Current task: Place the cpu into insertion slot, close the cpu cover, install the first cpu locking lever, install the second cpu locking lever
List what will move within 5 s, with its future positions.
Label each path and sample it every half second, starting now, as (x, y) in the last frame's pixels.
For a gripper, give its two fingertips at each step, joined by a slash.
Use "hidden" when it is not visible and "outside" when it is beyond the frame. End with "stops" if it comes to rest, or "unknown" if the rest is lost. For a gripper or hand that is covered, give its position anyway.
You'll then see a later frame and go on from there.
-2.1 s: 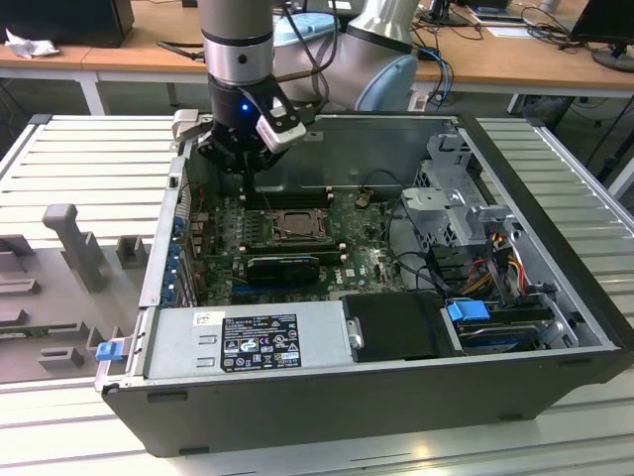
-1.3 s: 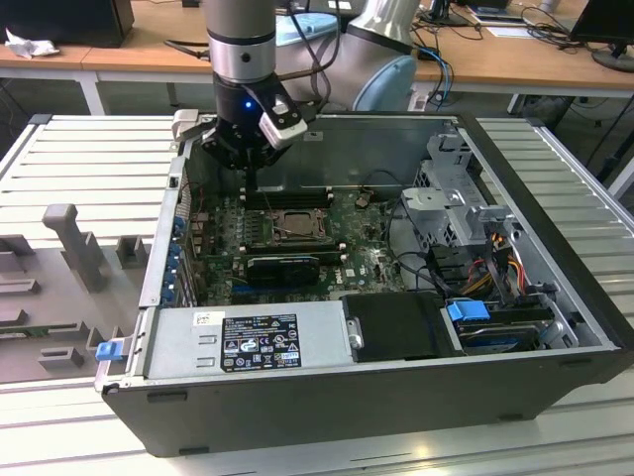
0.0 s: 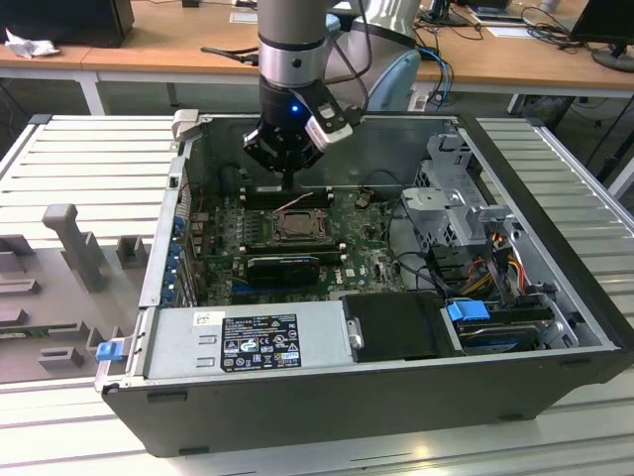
gripper: (287, 190)/(286, 190) (290, 190)/(290, 190) (290, 194)/(290, 194) (292, 195)/(291, 195) (297, 197)/(297, 197) (302, 199)/(302, 199) (303, 200)/(303, 201) (304, 203)/(304, 203) stops

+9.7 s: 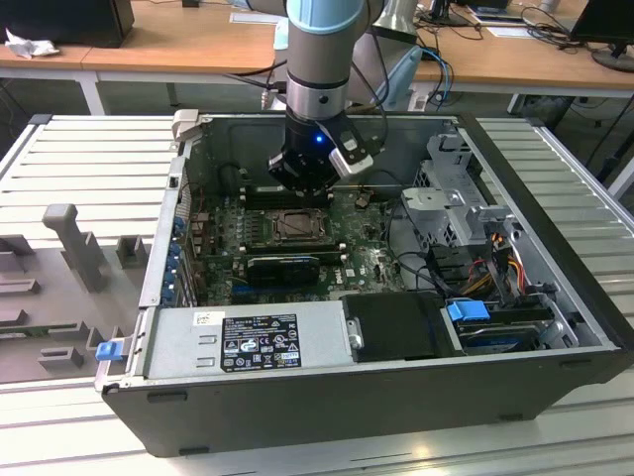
gripper: (307, 207)/(306, 207) (307, 208)/(307, 208) (308, 203)/(307, 203) (308, 202)/(308, 202) (309, 207)/(309, 207) (310, 210)/(309, 210) (311, 218)/(311, 218) (312, 221)/(311, 221) (311, 227)/(310, 227) (294, 231)/(294, 231) (287, 232)/(286, 232)

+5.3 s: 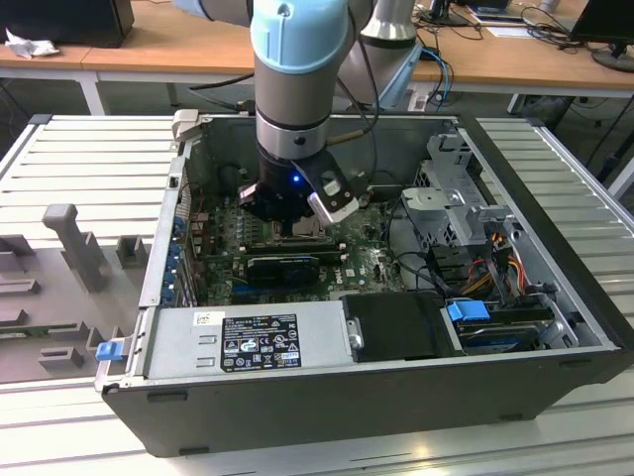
gripper: (286, 233)/(286, 233) (285, 237)/(285, 237) (282, 238)/(282, 238) (281, 240)/(281, 240) (278, 240)/(277, 240) (275, 241)/(275, 241) (274, 244)/(273, 244) (273, 244)/(272, 244) (271, 242)/(271, 242) (270, 241)/(270, 242) (270, 236)/(270, 236)

